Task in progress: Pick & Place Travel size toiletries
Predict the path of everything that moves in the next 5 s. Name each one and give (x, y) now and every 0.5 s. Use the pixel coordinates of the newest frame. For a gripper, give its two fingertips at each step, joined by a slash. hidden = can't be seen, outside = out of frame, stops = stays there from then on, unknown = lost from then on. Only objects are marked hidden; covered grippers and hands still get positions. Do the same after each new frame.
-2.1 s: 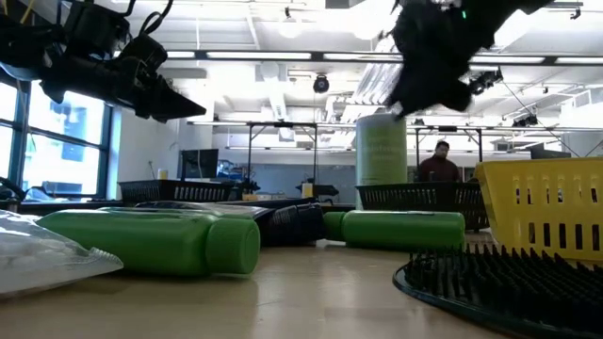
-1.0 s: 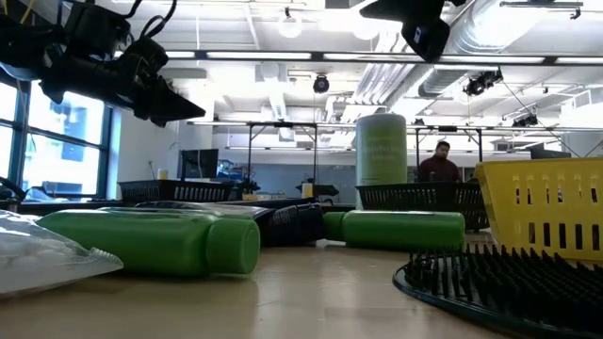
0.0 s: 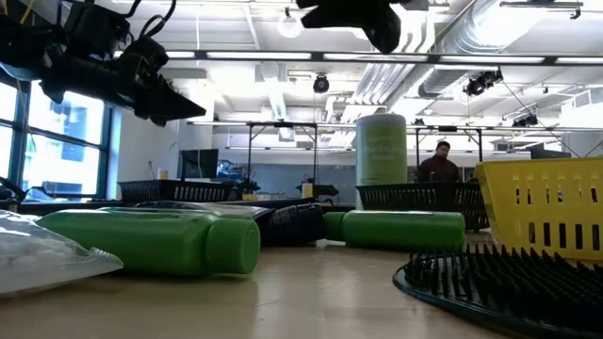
robot's right gripper: (298, 5)/(302, 21) (309, 46)/(314, 59) (305, 55)/(310, 67) (299, 76)/(302, 87) (264, 82)/(267, 97) (249, 30)/(254, 48) (249, 2)/(257, 25) (243, 74)/(253, 90) (270, 125)/(280, 133) (267, 131)/(286, 144) (273, 195)/(288, 198)

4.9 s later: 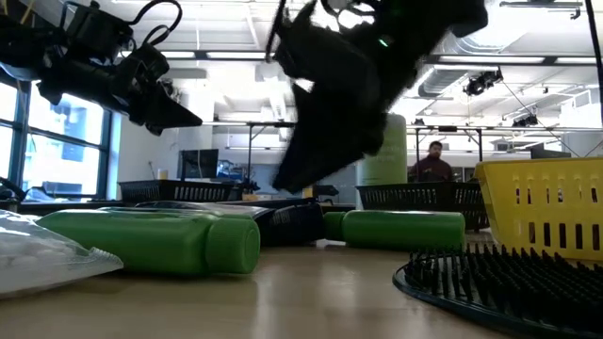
black toiletry tube: (261, 210) (253, 213) (251, 212) (249, 207) (255, 157) (285, 99) (348, 55) (476, 54) (552, 65) (563, 124) (577, 176)
dark tube with DSC lettering: (200, 216) (191, 217) (187, 216) (171, 217) stops
robot's right gripper: (275, 185)/(290, 189) (272, 210)/(286, 210) (275, 210)/(283, 210) (272, 203)/(272, 203) (270, 163)/(271, 163) (285, 77)/(285, 77) (367, 44)/(367, 45) (503, 46)/(503, 46) (601, 36)/(601, 36) outside outside

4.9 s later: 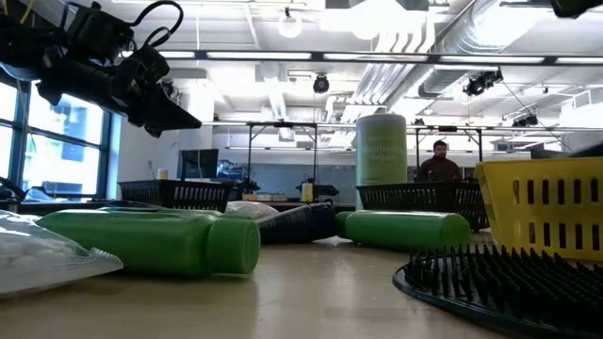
robot's right gripper: outside outside outside (531, 99)/(533, 103) (367, 41)/(369, 47) (327, 58)/(329, 63) (321, 75)/(326, 87) (294, 39)/(308, 72) (292, 107)/(304, 126) (304, 216)/(309, 209) (303, 241)/(307, 231)

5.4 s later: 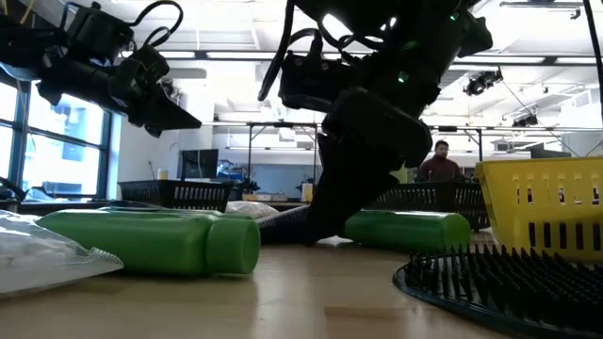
navy toiletry tube: (286, 226) (288, 226) (288, 227) (288, 201) (306, 128) (358, 47) (408, 27) (456, 21) (504, 16) (525, 69) (548, 115)
dark tube with DSC lettering: (168, 218) (168, 218) (168, 218) (159, 209) (149, 215) stops
small green bottle: (403, 231) (413, 231) (416, 231) stops
robot's right gripper: (302, 240)/(306, 230) (305, 239)/(308, 235) (306, 239)/(309, 236) (309, 220)/(312, 219) (336, 128)/(340, 138) (385, 38)/(388, 59) outside/(481, 22) outside/(557, 7) outside/(574, 18) (589, 47)/(589, 71) outside

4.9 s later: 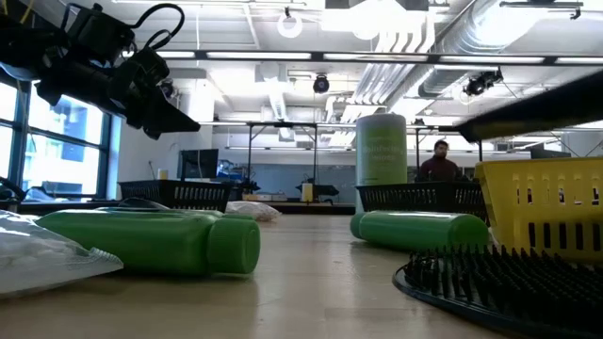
navy toiletry tube: (542, 111) (572, 133) (584, 141) hidden hidden hidden hidden hidden hidden hidden hidden
robot's right gripper: outside outside outside outside outside (478, 69)/(488, 86) (350, 48)/(359, 64) (313, 66)/(324, 79) (320, 96)/(332, 110) (336, 112)/(350, 123) (328, 143)/(340, 152)

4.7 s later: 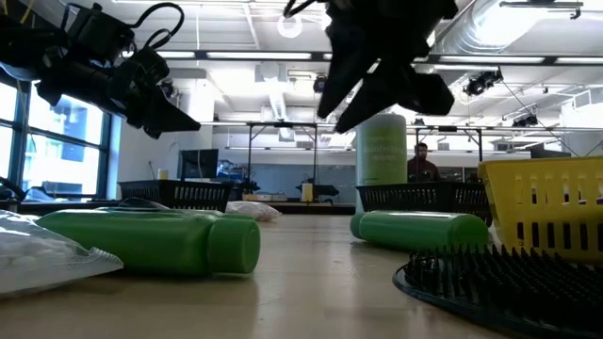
robot's right gripper: (323, 119)/(337, 131) (331, 143)/(341, 153) (337, 149)/(347, 158) (343, 191)/(369, 204) (344, 210)/(367, 218) (346, 208)/(367, 217) (358, 215)/(379, 220) (359, 185)/(379, 194) (377, 157)/(391, 168) (363, 171)/(378, 179) (368, 145)/(370, 146)

